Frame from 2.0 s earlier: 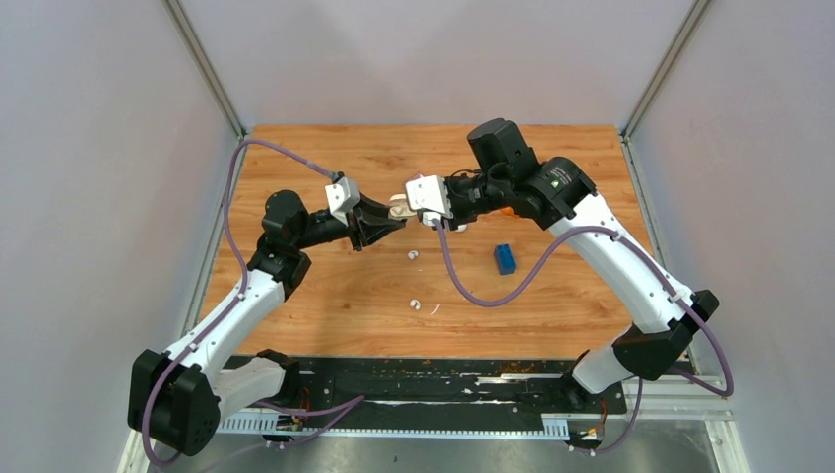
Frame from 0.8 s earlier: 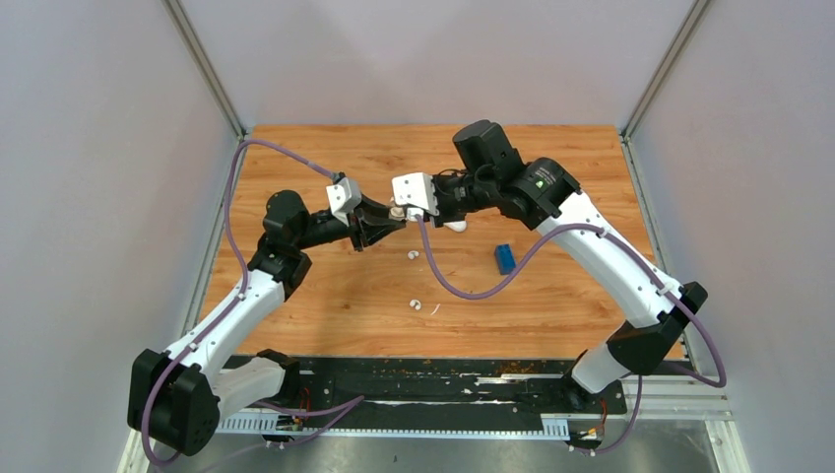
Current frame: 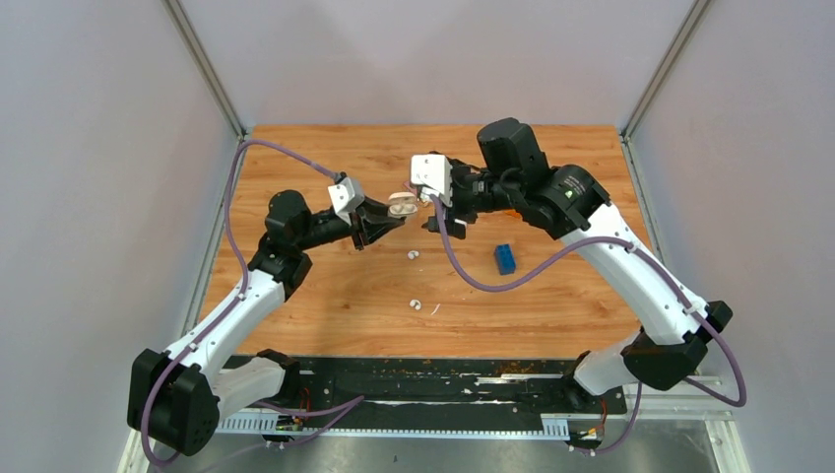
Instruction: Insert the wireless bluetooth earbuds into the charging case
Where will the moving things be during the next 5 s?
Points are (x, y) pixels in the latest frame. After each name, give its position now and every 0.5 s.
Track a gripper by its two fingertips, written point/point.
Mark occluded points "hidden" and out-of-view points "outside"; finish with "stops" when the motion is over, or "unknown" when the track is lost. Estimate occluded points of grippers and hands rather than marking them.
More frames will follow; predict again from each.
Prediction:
beige charging case: (403, 204) (402, 215) (401, 216) (397, 225) (392, 237) (389, 244) stops
white charging case: (454, 222) (454, 222) (454, 222) (454, 222) (454, 222) (453, 222) (452, 222) (448, 223) (442, 226) stops
robot's left gripper: (401, 213)/(404, 220) (402, 227)/(404, 234) (399, 217)/(403, 223) (387, 247)/(391, 248) (383, 252)/(390, 250) (360, 254)/(376, 252) (341, 227)/(359, 232) (356, 217)/(371, 232) (386, 243)/(385, 267) (424, 215)/(434, 229) (427, 229)/(442, 239)
robot's right gripper: (424, 224)/(425, 187) (409, 237)/(409, 202) (418, 236)/(421, 201) (469, 234)/(484, 209) (477, 238)/(493, 213) (469, 229)/(481, 212) (454, 234)/(463, 217) (456, 230)/(461, 220) (456, 255)/(458, 251) (499, 211)/(508, 205) (523, 222)/(535, 218)

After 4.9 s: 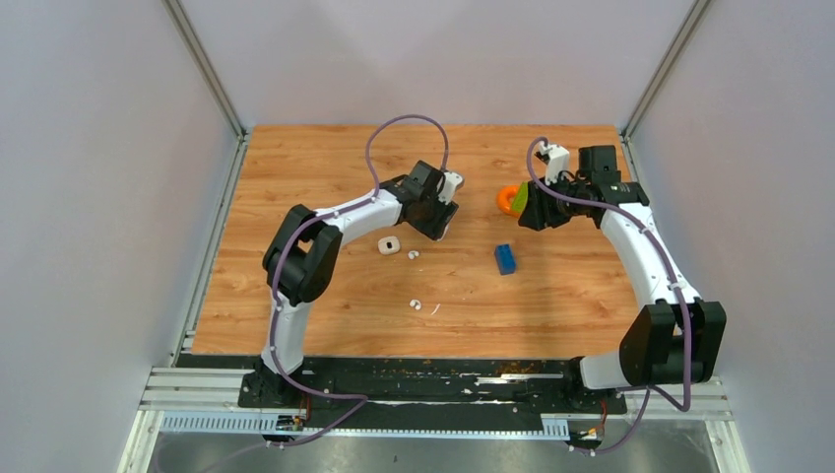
white charging case: (438, 229) (434, 229) (433, 223) (435, 189) (437, 144) hidden hidden hidden hidden (449, 159) (439, 151)
robot's left gripper: (428, 226)/(442, 236) (431, 224)/(446, 233) (438, 222)/(449, 229) (432, 166)/(445, 167) (431, 146)/(442, 142) (431, 148)/(442, 143) (429, 146)/(440, 141) (428, 145)/(439, 140) (422, 146)/(438, 139) (401, 142)/(412, 137) (427, 163)/(432, 156)
robot's right gripper: (520, 222)/(531, 218) (524, 221)/(536, 218) (526, 222)/(537, 219) (498, 207)/(511, 202) (436, 172)/(452, 163) (427, 165)/(443, 158) (425, 160)/(435, 155) (421, 161)/(432, 156) (428, 164)/(435, 159) (461, 171)/(466, 161) (446, 148)/(449, 141)

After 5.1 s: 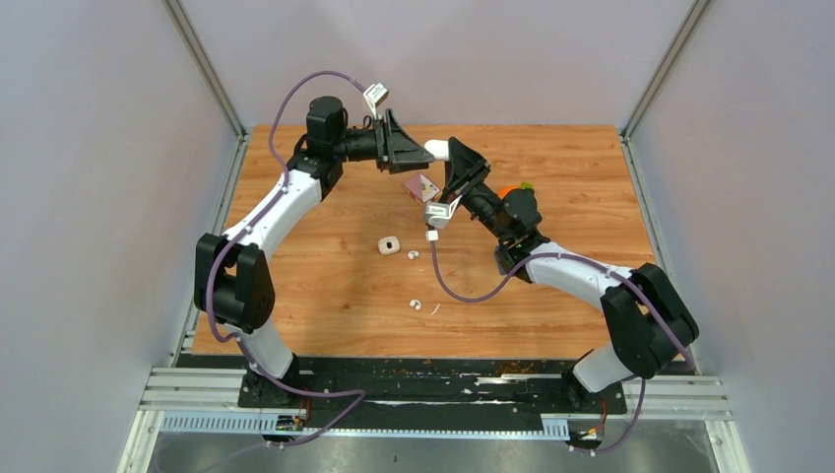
white charging case: (437, 149) (435, 150) (430, 156) (421, 176) (414, 196) (425, 214) (430, 222) (432, 226) (432, 224) (434, 223) (440, 222)
robot's left gripper: (428, 163)/(433, 156) (432, 156)/(433, 153) (434, 156)/(436, 153) (425, 151)/(426, 149) (409, 197)/(411, 202) (428, 224)/(429, 232) (433, 224)/(433, 232) (435, 221)/(437, 234) stops
robot's right gripper: (445, 147)/(448, 140) (441, 146)/(443, 141) (442, 146)/(443, 140) (449, 173)/(452, 150) (459, 206)/(464, 173) (447, 229)/(446, 208) (444, 236)/(443, 226) (444, 234)/(443, 225) (445, 231)/(444, 221) (445, 233)/(444, 218) (449, 225)/(451, 207)

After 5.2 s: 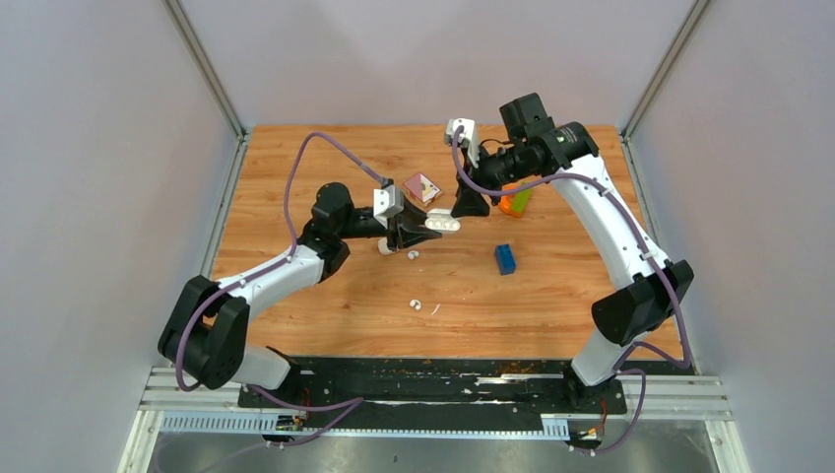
white charging case: (442, 222) (443, 220) (442, 220) (441, 221) (441, 220) (442, 219) (442, 217) (447, 215) (445, 209) (422, 186) (392, 161)
robot's left gripper: (442, 225)/(442, 234) (443, 221)/(444, 229) (446, 221)/(447, 230) (446, 222)/(447, 230) (446, 216)/(448, 229) (446, 216)/(448, 230) (447, 219)/(448, 227) (447, 218)/(448, 226) (448, 219)/(449, 227) (420, 194)/(422, 200) (389, 169)/(393, 174)
robot's right gripper: (452, 214)/(456, 197) (457, 202)/(461, 187) (454, 225)/(453, 214) (453, 228)/(452, 216) (453, 226)/(452, 217) (454, 222)/(454, 213) (455, 222)/(454, 212) (457, 217)/(458, 206) (458, 200)/(460, 188) (488, 199)/(492, 189) (447, 261)/(448, 257)

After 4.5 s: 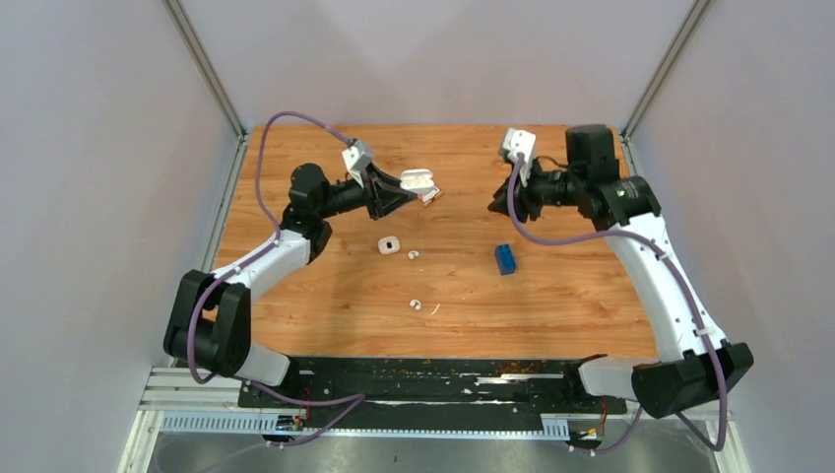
white charging case: (417, 182) (391, 161) (377, 161) (373, 165) (372, 169) stops
robot's left gripper: (415, 189)/(418, 195) (387, 168)/(391, 173) (374, 170)/(379, 175) (371, 174)/(376, 179) (370, 178)/(375, 183) stops
robot's right gripper: (487, 207)/(490, 198) (445, 262)/(446, 258) (426, 288)/(427, 285) (416, 296)/(417, 292) (415, 298)/(417, 294) (414, 302)/(417, 295) (413, 302)/(416, 297) (413, 302)/(414, 300) (414, 282)/(414, 281) (416, 301)/(418, 296) (416, 304)/(419, 298)

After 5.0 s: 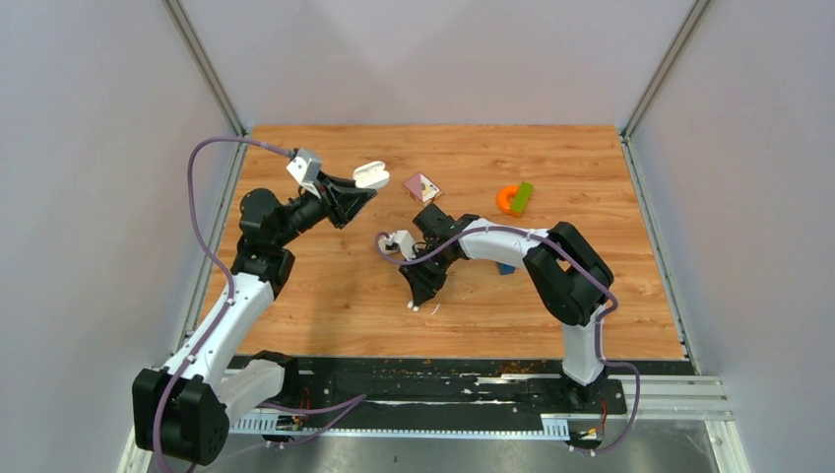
white charging case: (372, 175) (370, 179) (371, 180) (373, 184) (397, 228) (409, 242) (410, 242) (410, 242) (408, 242) (409, 236) (410, 230)
white earbud: (412, 306) (411, 307) (410, 308) hidden hidden hidden hidden hidden hidden hidden (415, 233)
robot's left gripper: (369, 184)/(374, 189) (368, 187)/(373, 192) (367, 188)/(373, 193) (370, 192)/(375, 197) (391, 234)/(394, 242) (405, 245)/(406, 253) (406, 245)/(408, 254) (406, 245)/(408, 253) (406, 243)/(408, 252) (406, 243)/(408, 251) (407, 236)/(409, 244)
robot's right gripper: (416, 304)/(418, 298) (410, 308)/(413, 301) (412, 304)/(413, 302) (423, 287)/(423, 284) (443, 255)/(442, 252) (426, 247)/(425, 243) (419, 242)/(419, 238) (417, 243)/(417, 238) (420, 244)/(419, 239) (421, 248)/(420, 235) (459, 254)/(459, 242)

